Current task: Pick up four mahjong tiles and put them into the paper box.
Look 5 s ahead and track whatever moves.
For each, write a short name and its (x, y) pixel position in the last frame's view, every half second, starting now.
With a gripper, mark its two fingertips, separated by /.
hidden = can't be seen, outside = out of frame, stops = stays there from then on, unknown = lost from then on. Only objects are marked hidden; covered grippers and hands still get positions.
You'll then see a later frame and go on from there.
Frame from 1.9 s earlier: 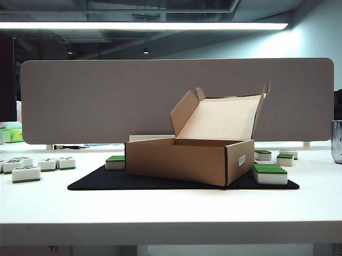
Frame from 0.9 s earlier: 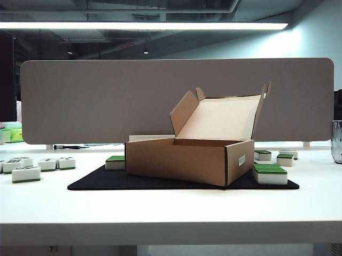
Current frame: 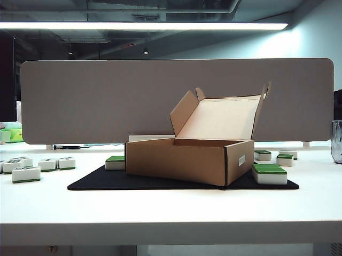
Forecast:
robot's left gripper: outside outside outside (39, 14)/(41, 13) (81, 52)/(83, 52) (182, 63)/(183, 63) (251, 114)/(252, 114) (267, 118)/(273, 125) (269, 134)/(286, 156) (265, 153)/(285, 175) (258, 153)/(294, 159)

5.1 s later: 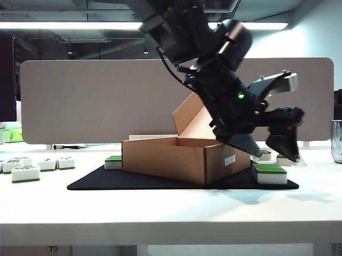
green and white mahjong tile: (271, 176) (271, 176) (271, 176) (271, 176) (269, 176) (269, 158) (268, 106) (188, 122) hidden hidden hidden
robot's left gripper: (258, 156)/(296, 162) (241, 159)/(287, 157) (244, 169)/(282, 166) (249, 172)/(288, 169) (250, 174)/(286, 174) (259, 172)/(287, 172) (252, 103)/(277, 99) (176, 123)/(195, 122) (171, 151)/(188, 152) (177, 161)/(195, 162) (171, 162)/(197, 164)

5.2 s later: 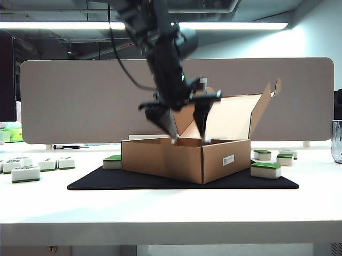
green and white mahjong tile: (266, 170) (266, 170) (266, 170) (266, 170) (267, 170) (276, 172) (273, 172) (258, 152) (227, 111) hidden hidden
robot's left gripper: (176, 138)/(203, 137) (225, 113)/(257, 107) (250, 156)/(287, 156) (246, 160)/(282, 163) (248, 164)/(283, 167) (258, 168)/(295, 175) (260, 167)/(286, 171) (262, 141)/(288, 144) (212, 110)/(231, 112) (152, 126)/(168, 127) (154, 148)/(170, 150)

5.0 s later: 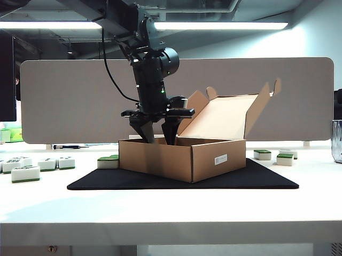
robot's left gripper: (154, 148)/(170, 150) (154, 157)/(170, 159) (149, 159)/(170, 162) (154, 123)/(175, 123) (123, 105)/(143, 105) (101, 118)/(120, 119) (92, 143)/(112, 144) (104, 144)/(124, 144) (108, 144)/(130, 145) (104, 151)/(128, 151) (96, 156)/(125, 158)

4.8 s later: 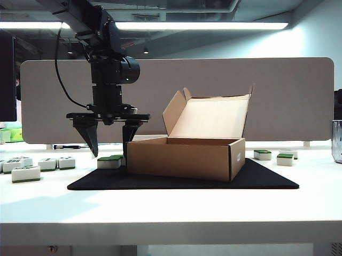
green and white mahjong tile: (109, 163) (109, 163) (109, 163) (147, 149) (180, 142) hidden hidden hidden hidden hidden hidden
robot's left gripper: (95, 155)/(124, 157) (96, 162)/(124, 164) (102, 161)/(119, 163) (127, 129)/(145, 127) (171, 142)/(189, 142) (174, 155)/(192, 157) (171, 162)/(189, 164) (169, 158)/(195, 160) (167, 109)/(191, 108) (112, 119)/(140, 121) (106, 156)/(135, 159)

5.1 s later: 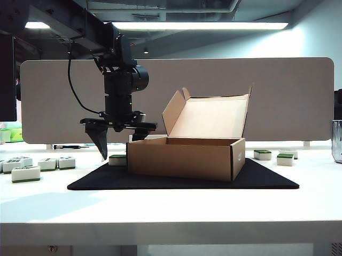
green and white mahjong tile: (119, 160) (125, 147) (160, 128) (210, 148) hidden hidden hidden hidden hidden hidden hidden
robot's left gripper: (105, 158)/(133, 161) (111, 159)/(128, 161) (160, 120)/(178, 118) (201, 153)/(221, 153) (204, 166)/(225, 167) (198, 156)/(227, 157) (139, 68)/(156, 64) (25, 18)/(28, 18) outside outside outside

